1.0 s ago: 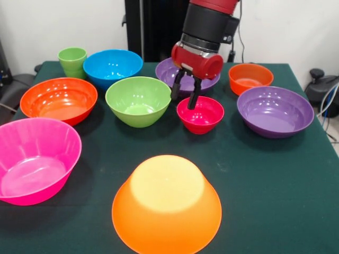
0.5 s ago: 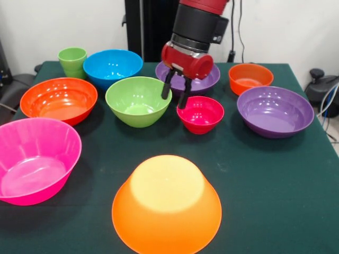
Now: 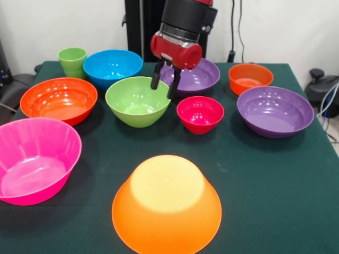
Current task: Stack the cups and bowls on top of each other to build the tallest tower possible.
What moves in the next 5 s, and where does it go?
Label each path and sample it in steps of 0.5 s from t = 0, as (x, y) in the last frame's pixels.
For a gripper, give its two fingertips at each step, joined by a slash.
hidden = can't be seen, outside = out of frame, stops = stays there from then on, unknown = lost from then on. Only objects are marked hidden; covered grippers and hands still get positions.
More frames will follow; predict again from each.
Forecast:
gripper: (169, 97)/(157, 90) (184, 95)/(170, 88) (187, 97)/(173, 90) (177, 104)/(164, 97) (172, 121)/(160, 114) (164, 128)/(153, 121) (158, 129)/(146, 121) (149, 127)/(138, 120) (143, 120)/(143, 120) (150, 120)/(150, 120) (157, 123)/(145, 115)

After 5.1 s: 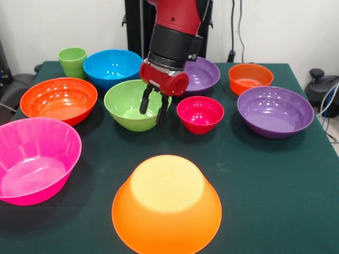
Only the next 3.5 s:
green bowl: (138, 105) (138, 105) (138, 105) (140, 108) (141, 108) (143, 108) (144, 115) (135, 133)
gripper: (157, 122)/(146, 114) (159, 122)/(147, 114) (166, 123)/(154, 115) (162, 119)/(162, 119) (164, 122)/(164, 122) (172, 135)/(160, 125) (157, 156)/(146, 145) (141, 170)/(141, 170)

